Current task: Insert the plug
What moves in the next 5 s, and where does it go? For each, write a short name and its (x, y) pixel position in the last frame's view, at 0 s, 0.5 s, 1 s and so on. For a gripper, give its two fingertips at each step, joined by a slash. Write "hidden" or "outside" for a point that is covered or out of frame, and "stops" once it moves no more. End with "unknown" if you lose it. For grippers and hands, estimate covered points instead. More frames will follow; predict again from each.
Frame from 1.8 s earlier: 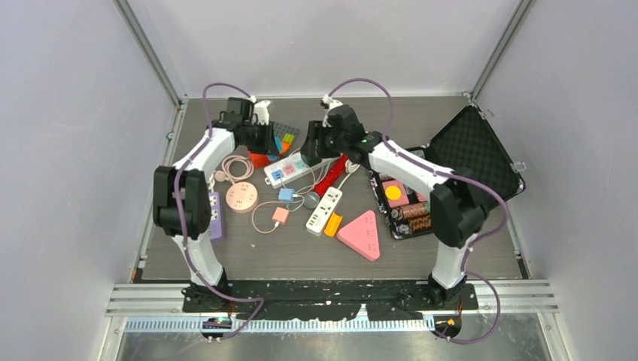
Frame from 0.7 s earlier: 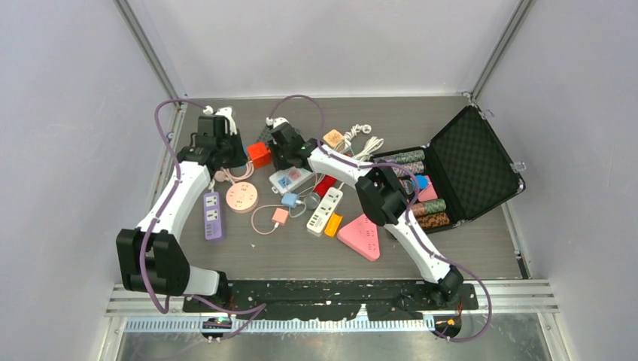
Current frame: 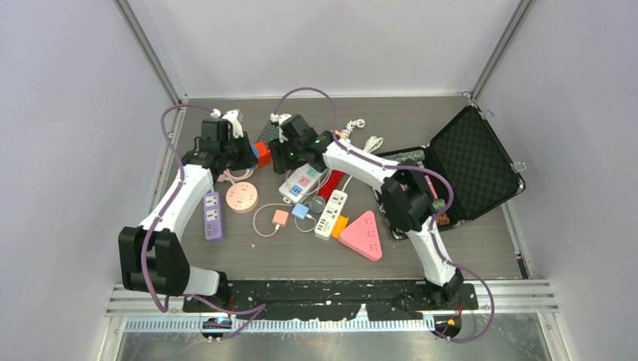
flat bright blue plug adapter: (254, 153) (266, 155) (284, 155) (278, 149) (273, 147) (272, 147) (271, 149) (271, 150) (270, 150) (261, 153) (250, 157)
robot's left gripper: (253, 161)/(257, 160) (266, 163)/(270, 163) (283, 162)/(286, 162) (277, 155)/(280, 155) (274, 155)/(277, 155) (271, 154)/(275, 153) (271, 158)/(274, 158) (270, 158)/(273, 157) (270, 157)/(273, 157) (255, 158)/(259, 157) (251, 166)/(255, 165)
robot's right gripper: (276, 170)/(290, 164) (301, 189)/(314, 184) (311, 195)/(316, 193) (306, 193)/(321, 188) (308, 180)/(318, 183) (313, 181)/(324, 186) (314, 182)/(320, 185) (317, 184)/(317, 185) (322, 174)/(322, 174) (289, 181)/(305, 179) (277, 169)/(290, 170)

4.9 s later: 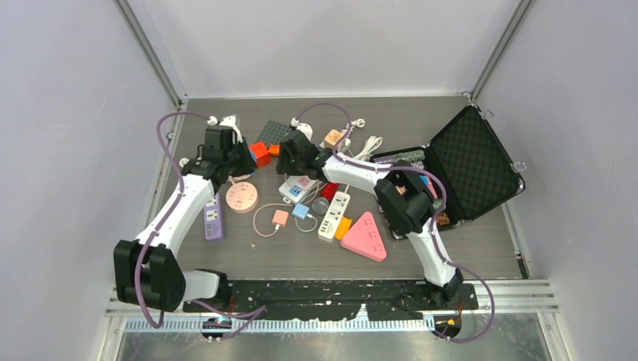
flat bright blue plug adapter: (250, 157) (250, 159) (260, 159) (287, 157) (301, 159) (303, 164) (302, 167) (303, 169) (303, 170) (303, 171) hidden
robot's left gripper: (251, 166)/(255, 165) (249, 167)/(252, 166) (256, 167)/(260, 166) (290, 162)/(293, 163) (300, 167)/(303, 168) (300, 175)/(302, 176) (300, 176)/(303, 177) (300, 176)/(303, 177) (301, 176)/(304, 178) (301, 176)/(304, 177) (294, 178)/(304, 182)
robot's right gripper: (277, 169)/(290, 170) (281, 174)/(282, 174) (291, 163)/(292, 163) (322, 173)/(323, 173) (333, 176)/(334, 176) (335, 177)/(336, 177) stops

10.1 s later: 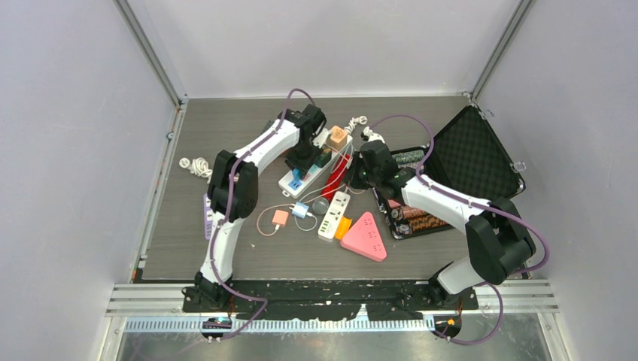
robot's left gripper: (296, 173)/(303, 177) (296, 169)/(307, 174) (297, 166)/(304, 169) (300, 168)/(302, 169) (300, 169)/(302, 170) (300, 169)/(302, 171) (292, 161)/(305, 170) (270, 136)/(298, 149) (235, 179)/(263, 183) (229, 194)/(252, 190) (226, 194)/(250, 188)
robot's right gripper: (344, 179)/(345, 179) (345, 179)/(345, 179) (345, 179)/(346, 179) (345, 179)/(346, 179) (345, 179)/(346, 180) (345, 179)/(346, 180) (341, 175)/(348, 176) (335, 166)/(357, 168) (321, 168)/(341, 162) (286, 211)/(296, 198) (295, 216)/(306, 199)

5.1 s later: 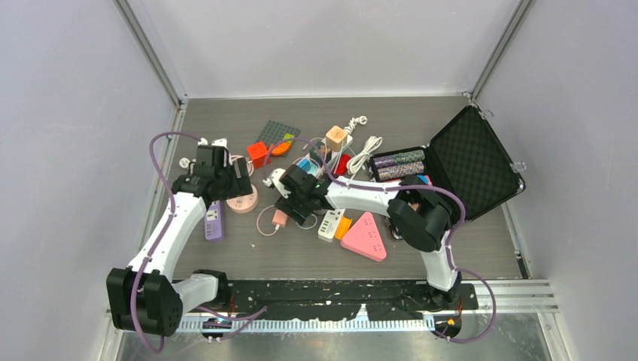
light blue charger with cable: hidden hidden hidden (280, 156) (280, 158) (277, 152) (273, 151) (268, 151) (258, 176) (240, 183) (223, 187)
robot's left gripper: (226, 194)/(251, 188) (230, 193)/(254, 188) (241, 174)/(262, 172) (258, 159)/(278, 163) (265, 156)/(279, 159) (273, 157)/(283, 157) (273, 156)/(282, 155) (267, 159)/(272, 158) (254, 182)/(259, 183) (234, 191)/(239, 191) (222, 187)/(227, 187)
robot's right gripper: (296, 218)/(306, 201) (295, 214)/(302, 203) (288, 171)/(300, 166) (276, 159)/(288, 163) (271, 154)/(279, 165) (270, 148)/(276, 161) (268, 150)/(274, 163) (269, 146)/(285, 168) (301, 146)/(317, 162) (327, 132)/(346, 142) (352, 141)/(375, 147)

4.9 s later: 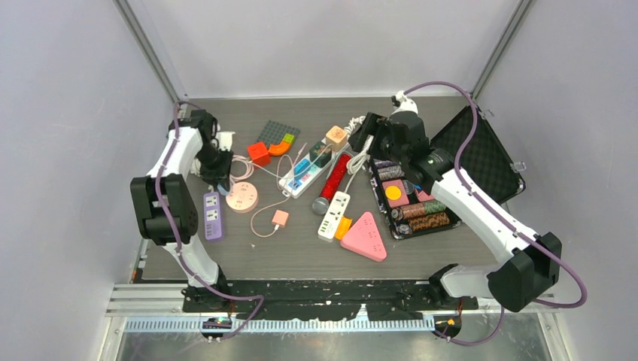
robot's left gripper: (223, 189)/(228, 189) (224, 188)/(229, 188) (227, 191)/(232, 191) (228, 194)/(233, 195) (219, 196)/(237, 197) (221, 187)/(235, 188) (227, 189)/(232, 189) (228, 191)/(234, 191) (228, 190)/(234, 191) (229, 190)/(234, 191) (218, 182)/(246, 183)

